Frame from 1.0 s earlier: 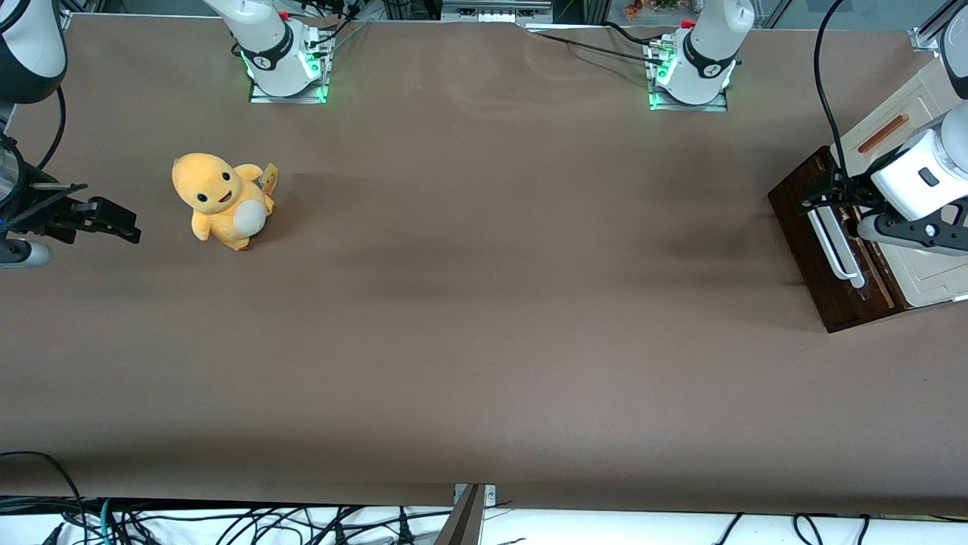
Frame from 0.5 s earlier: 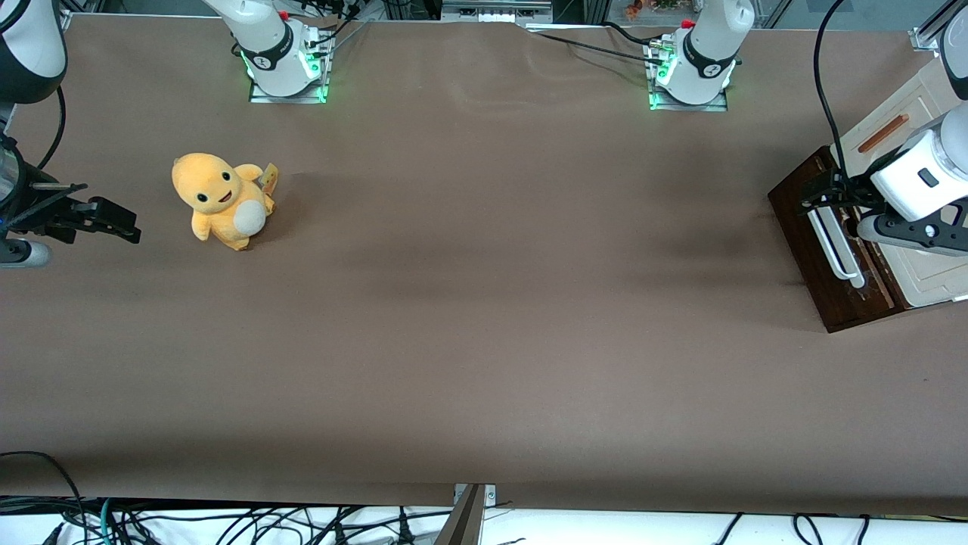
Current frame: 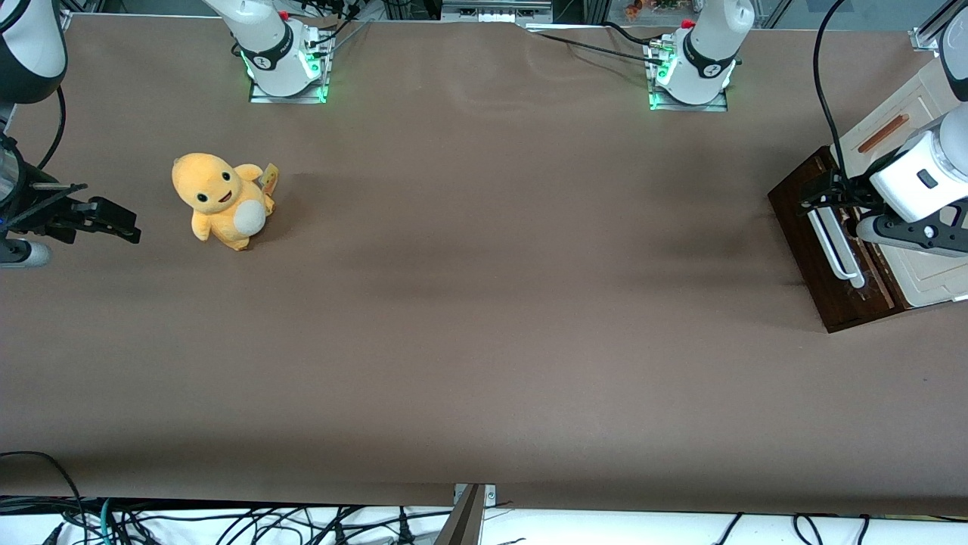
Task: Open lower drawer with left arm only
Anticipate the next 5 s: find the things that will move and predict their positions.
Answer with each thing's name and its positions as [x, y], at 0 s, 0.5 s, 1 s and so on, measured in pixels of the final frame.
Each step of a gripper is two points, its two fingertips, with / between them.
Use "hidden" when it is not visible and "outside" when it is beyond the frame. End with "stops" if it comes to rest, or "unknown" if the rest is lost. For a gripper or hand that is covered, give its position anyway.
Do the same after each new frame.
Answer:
dark wooden lower drawer with white handle: [882, 241] [882, 241] [882, 241] [882, 241] [882, 241] [882, 241] [882, 241] [882, 241] [882, 241] [871, 240] [855, 239]
gripper: [801, 210]/[858, 220] [801, 211]/[858, 220] [800, 211]/[857, 221] [792, 218]/[848, 220] [731, 257]/[781, 247] [772, 270]/[821, 264] [801, 265]/[848, 258] [822, 257]/[853, 253] [836, 254]/[847, 252] [827, 255]/[837, 253] [802, 259]/[812, 258]

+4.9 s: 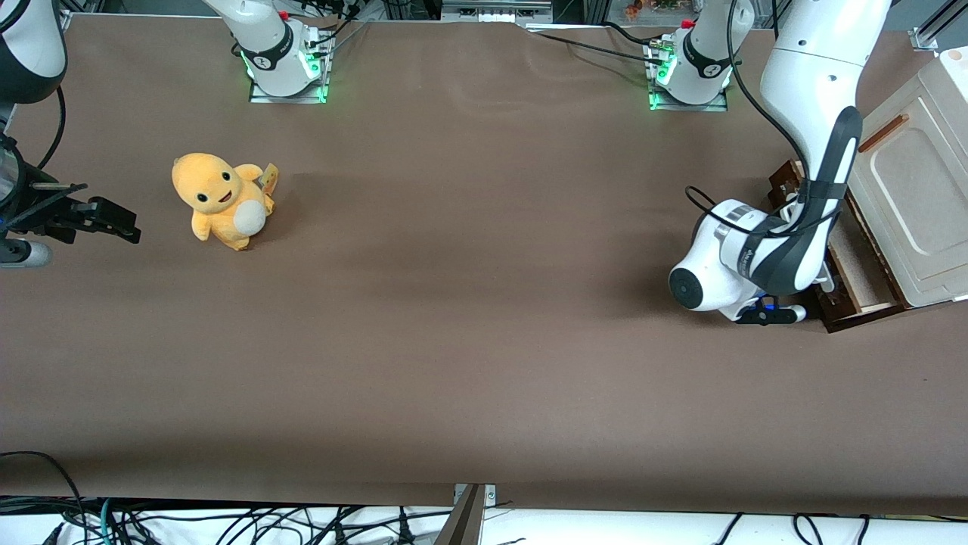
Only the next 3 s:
gripper: [804, 259]/[815, 258] [798, 262]/[809, 260] [770, 266]/[809, 263] [724, 298]/[773, 286] [762, 291]/[814, 286] [799, 254]/[857, 262] [807, 224]/[867, 237]

